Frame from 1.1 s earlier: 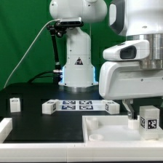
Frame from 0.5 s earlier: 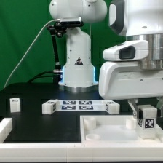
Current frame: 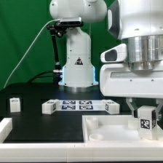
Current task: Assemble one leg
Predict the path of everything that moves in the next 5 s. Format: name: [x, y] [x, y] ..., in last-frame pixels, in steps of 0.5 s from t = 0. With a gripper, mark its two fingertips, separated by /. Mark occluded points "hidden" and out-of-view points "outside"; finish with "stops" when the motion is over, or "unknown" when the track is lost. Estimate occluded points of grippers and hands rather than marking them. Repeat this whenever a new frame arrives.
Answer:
gripper: [140, 118]/[154, 119] [143, 116]/[150, 119] [144, 116]/[149, 120] [137, 114]/[161, 119] [136, 114]/outside [131, 116]/[162, 116] [139, 116]/[153, 116] [134, 116]/[147, 117] [141, 114]/[147, 117] [142, 114]/[146, 118] [138, 110]/[157, 117]

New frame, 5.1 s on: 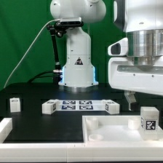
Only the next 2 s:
white table leg with marker tags: [150, 124] [150, 124] [150, 124] [147, 123] [146, 123]
gripper: [137, 110]/[161, 116] [135, 112]/outside [132, 113]/outside [140, 114]/[155, 114] [138, 113]/[152, 115]

